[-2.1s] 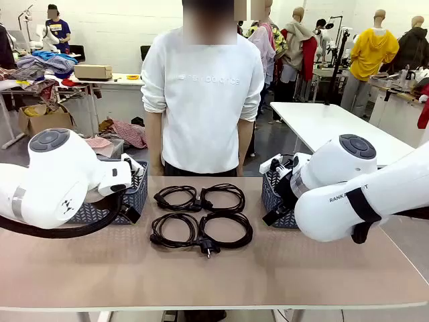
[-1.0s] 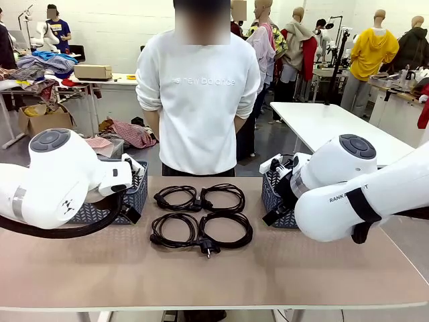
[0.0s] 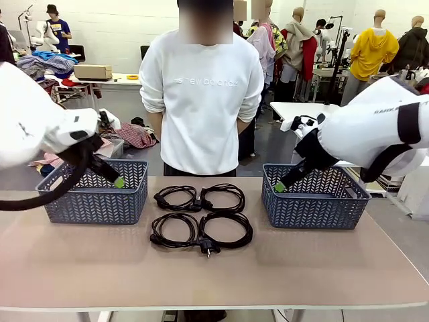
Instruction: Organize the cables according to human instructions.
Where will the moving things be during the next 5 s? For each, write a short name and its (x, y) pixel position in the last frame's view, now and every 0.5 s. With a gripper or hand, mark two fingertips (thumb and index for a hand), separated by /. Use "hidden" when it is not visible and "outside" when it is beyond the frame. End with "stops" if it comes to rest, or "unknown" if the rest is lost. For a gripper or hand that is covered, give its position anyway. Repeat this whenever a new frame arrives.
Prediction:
hand on the left: outside outside outside outside (147, 166)/(141, 173) (128, 158)/(120, 170) (117, 153)/(107, 170) (117, 157)/(108, 176) (117, 160)/(109, 180) (115, 162)/(107, 180) (113, 165)/(105, 179)
robot's left gripper: (120, 185)/(103, 173) (98, 173)/(85, 162) (94, 163)/(81, 154) (95, 163)/(81, 153) (95, 163)/(81, 153) (94, 163)/(81, 153) (94, 163)/(81, 153) (94, 163)/(81, 153) (94, 163)/(81, 153) (118, 166)/(111, 148) (157, 194)/(157, 172)
robot's right gripper: (292, 179)/(277, 189) (304, 170)/(291, 179) (311, 167)/(299, 172) stops

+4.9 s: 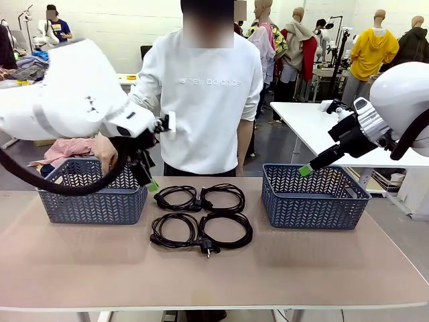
coiled black power cable: (180, 233) (180, 233) (180, 233) (180, 233) (180, 233) (180, 233) (180, 233) (180, 233) (180, 233) (180, 234) (174, 215)
hand on the left: (113, 165)/(105, 178) (113, 163)/(106, 181) (115, 162)/(109, 179) (118, 160)/(112, 176) (118, 158)/(112, 174) (118, 157)/(111, 174) (119, 157)/(111, 174) (119, 156)/(111, 174) (119, 156)/(111, 172) (125, 145)/(116, 154) (152, 141)/(145, 148)
robot's left gripper: (152, 187)/(151, 165) (166, 219)/(169, 197) (164, 214)/(167, 192) (165, 227)/(168, 205) (172, 247)/(175, 226) (174, 253)/(177, 232) (178, 260)/(180, 239) (177, 259)/(178, 245) (180, 252)/(180, 248) (179, 250)/(180, 247) (173, 229)/(173, 226)

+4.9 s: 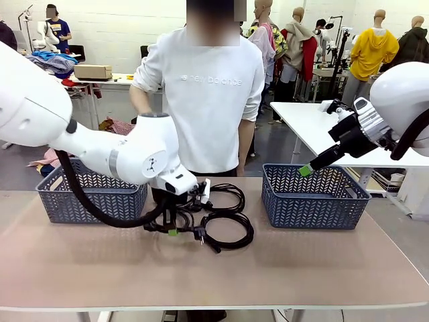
coiled black power cable: (174, 222) (174, 186) (135, 145) (108, 150) (102, 165) (101, 182) (100, 196) (100, 201) stops
hand on the left: (149, 136)/(142, 144) (163, 159)/(158, 166) (166, 166)/(164, 172) (166, 167)/(163, 172) (165, 168)/(162, 173) stops
robot's left gripper: (174, 236)/(174, 233) (173, 194)/(173, 191) (140, 158)/(140, 155) (109, 158)/(108, 155) (102, 177)/(101, 174) (103, 183)/(101, 177) (103, 184)/(98, 171) (102, 185)/(94, 169) (103, 182)/(94, 167) (107, 182)/(99, 167) (138, 176)/(128, 161)

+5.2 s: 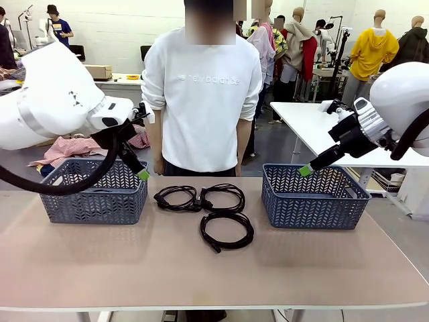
hand on the left: (164, 169)/(160, 174) (164, 169)/(160, 174) (164, 166)/(161, 172) (156, 156)/(152, 163) (123, 159)/(115, 176) (125, 160)/(117, 177) (124, 159)/(115, 175) (122, 159)/(113, 173) stops
hand on the right: (235, 174)/(237, 180) (235, 174)/(237, 180) (236, 174)/(238, 180) (238, 174)/(239, 180) (241, 174)/(243, 180) (244, 174)/(247, 180) (245, 174)/(248, 180) (243, 174)/(245, 180) stops
robot's left gripper: (145, 177)/(135, 162) (147, 190)/(140, 174) (147, 191)/(140, 174) (147, 190)/(140, 173) (147, 190)/(140, 173) (147, 190)/(140, 173) (147, 190)/(140, 173) (166, 189)/(165, 169) (173, 195)/(176, 177) (175, 195)/(178, 177) (176, 197)/(179, 179)

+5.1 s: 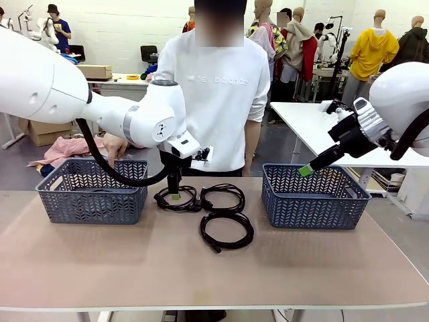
coiled black power cable: (178, 199) (178, 199) (178, 199) (178, 199) (178, 198) (177, 198) (177, 197) (177, 189) (177, 168) (170, 147) (137, 141)
hand on the left: (121, 158)/(112, 172) (121, 159)/(113, 173) (122, 160)/(114, 173) (123, 160)/(115, 173) (124, 156)/(117, 169) (128, 147)/(120, 159) (131, 138)/(123, 149) (140, 137)/(133, 146) (157, 146)/(151, 154) (171, 158)/(167, 164) (173, 169)/(170, 174)
robot's left gripper: (176, 199)/(179, 181) (173, 212)/(178, 194) (172, 215)/(177, 199) (171, 216)/(175, 200) (172, 217)/(176, 202) (173, 215)/(175, 205) (174, 211)/(174, 209) (171, 207)/(172, 204) (172, 186)/(173, 184) (168, 156)/(168, 154) (128, 149)/(128, 147)

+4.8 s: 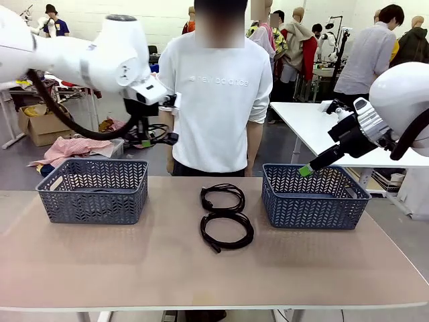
coiled black power cable: (151, 135) (116, 149) (106, 162) (105, 174) (107, 197) stops
hand on the left: (173, 168)/(170, 174) (174, 170)/(170, 175) (174, 170)/(170, 176) (174, 170)/(170, 176) (174, 170)/(170, 176) (174, 170)/(170, 176) (174, 170)/(170, 176) (173, 170)/(169, 176) (170, 170)/(167, 176) (167, 170)/(164, 176) (165, 170)/(161, 175)
robot's left gripper: (146, 146)/(147, 143) (109, 162)/(109, 159) (103, 175)/(103, 172) (103, 182)/(101, 175) (107, 182)/(102, 167) (107, 181)/(101, 165) (108, 181)/(102, 165) (113, 181)/(107, 165) (147, 175)/(139, 160) (166, 184)/(160, 168) (164, 189)/(158, 172)

